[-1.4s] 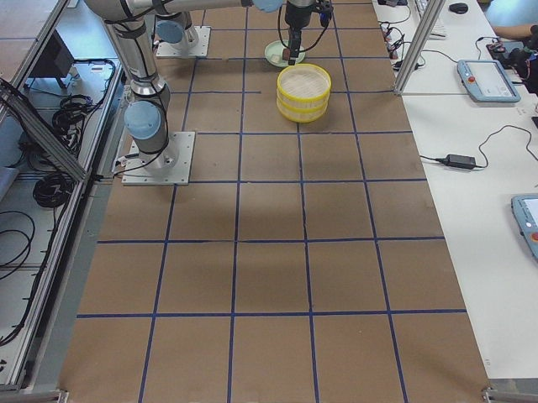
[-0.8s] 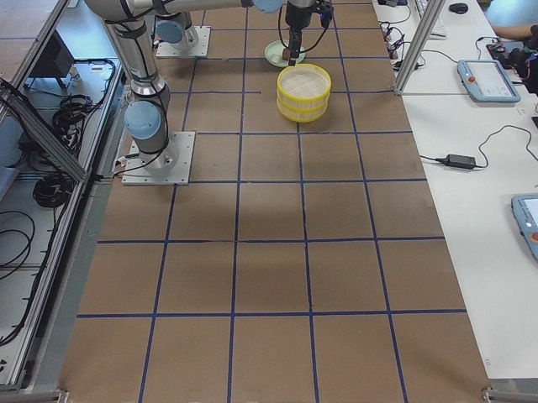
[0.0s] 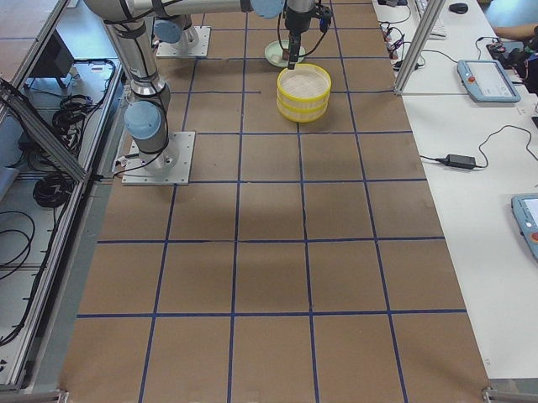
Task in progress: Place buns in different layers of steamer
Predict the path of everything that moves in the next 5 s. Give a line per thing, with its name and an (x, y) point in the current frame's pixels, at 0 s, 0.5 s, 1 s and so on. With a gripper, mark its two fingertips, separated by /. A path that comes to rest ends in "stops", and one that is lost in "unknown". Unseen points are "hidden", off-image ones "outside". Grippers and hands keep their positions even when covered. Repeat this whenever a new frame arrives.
yellow steamer layer: (303, 86) (303, 86) (303, 86) (303, 86) (303, 86) (303, 86) (303, 86) (305, 84) (307, 86) (306, 105) (303, 115)
robot's left gripper: (282, 4)/(285, 16) (284, 28)/(288, 40) (283, 48)/(286, 60) (278, 52)/(282, 64) (277, 53)/(282, 64) (278, 54)/(281, 62) (274, 52)/(277, 60) (271, 56)/(273, 60) (279, 53)/(280, 54) (291, 45)/(291, 46) (301, 55)/(302, 55)
robot's right gripper: (291, 52)/(290, 68) (298, 57)/(297, 73) (301, 66)/(301, 82) (303, 76)/(304, 91) (304, 88)/(304, 102) (305, 93)/(304, 108) (303, 100)/(303, 107) (304, 102)/(304, 103) (308, 96)/(308, 98) (312, 116)/(312, 118) (305, 148)/(306, 150)

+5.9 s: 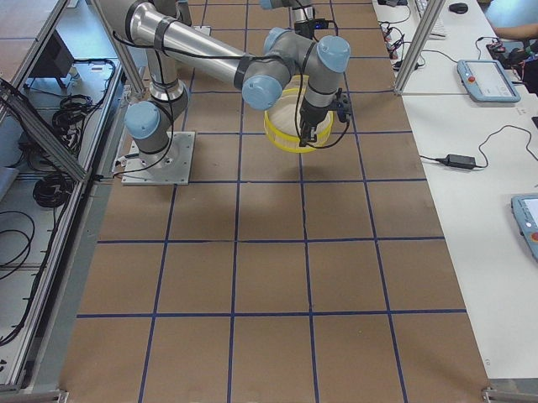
yellow steamer layer: (298, 121) (300, 100) (303, 92) (306, 87) (308, 82) (306, 84) stops
robot's left gripper: (304, 68)/(314, 69) (304, 49)/(309, 59) (296, 40)/(297, 51) (289, 43)/(290, 53) (287, 46)/(288, 55) (289, 49)/(290, 52) (297, 36)/(298, 37) (302, 30)/(303, 31) (299, 29)/(299, 30) stops
robot's right gripper: (302, 145)/(302, 147) (303, 120)/(303, 122) (302, 104)/(302, 105) (307, 94)/(307, 96) (304, 99)/(304, 100) (302, 100)/(302, 102) stops

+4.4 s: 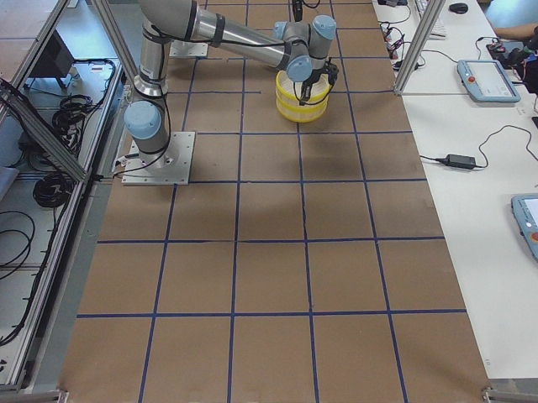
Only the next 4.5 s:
robot's left gripper: (298, 28)/(299, 29) (300, 27)/(300, 28) (300, 27)/(300, 28) (302, 33)/(302, 34) (305, 53)/(305, 53) (303, 52)/(307, 53) (307, 28)/(306, 33) outside/(290, 8) outside outside
robot's right gripper: (302, 103)/(302, 104) (301, 104)/(301, 105) (300, 104)/(299, 106) (305, 92)/(305, 105) (298, 71)/(299, 88) (289, 48)/(290, 65) (291, 49)/(292, 65) (291, 51)/(293, 67) stops

